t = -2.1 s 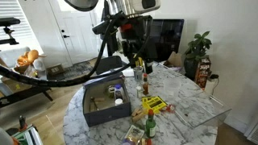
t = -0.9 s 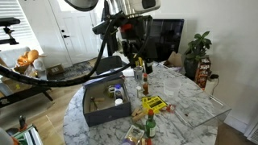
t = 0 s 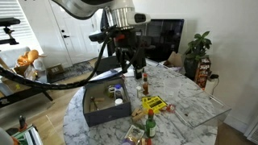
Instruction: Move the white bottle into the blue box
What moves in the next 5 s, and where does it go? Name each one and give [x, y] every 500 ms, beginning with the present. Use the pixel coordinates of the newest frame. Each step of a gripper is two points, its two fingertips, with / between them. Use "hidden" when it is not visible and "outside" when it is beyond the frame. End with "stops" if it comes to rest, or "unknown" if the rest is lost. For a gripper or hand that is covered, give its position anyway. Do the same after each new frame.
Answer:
gripper: [140, 78]/[127, 73] [134, 72]/[124, 71] [135, 75]/[126, 73] [135, 76]/[127, 72] [136, 76]/[127, 72] [136, 82]/[128, 77] [136, 84]/[128, 79] stops

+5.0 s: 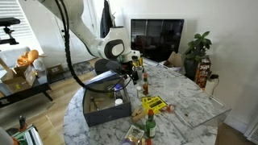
small white bottle: [139, 92] [139, 92] [139, 92] [139, 92] [139, 92] [139, 92] [139, 90] [132, 85] [112, 84] [101, 85] [105, 92]
gripper: [135, 84]/[127, 79] [135, 84]/[127, 79] [135, 86]/[126, 81] [137, 85]/[129, 80] [141, 89]/[134, 83] [141, 91]/[137, 88] [139, 88]/[137, 86] [137, 82]/[133, 80] [111, 82]/[107, 81] [103, 83]/[98, 81] [110, 92]/[106, 91]

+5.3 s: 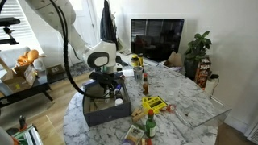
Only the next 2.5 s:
small white bottle: [107, 96] [110, 97] [114, 98] [117, 99] stops
gripper: [110, 94]/[106, 93] [112, 94]/[108, 92] [117, 95]/[112, 94] [119, 96]/[114, 95] [121, 96]/[113, 94] [122, 82]/[111, 80]

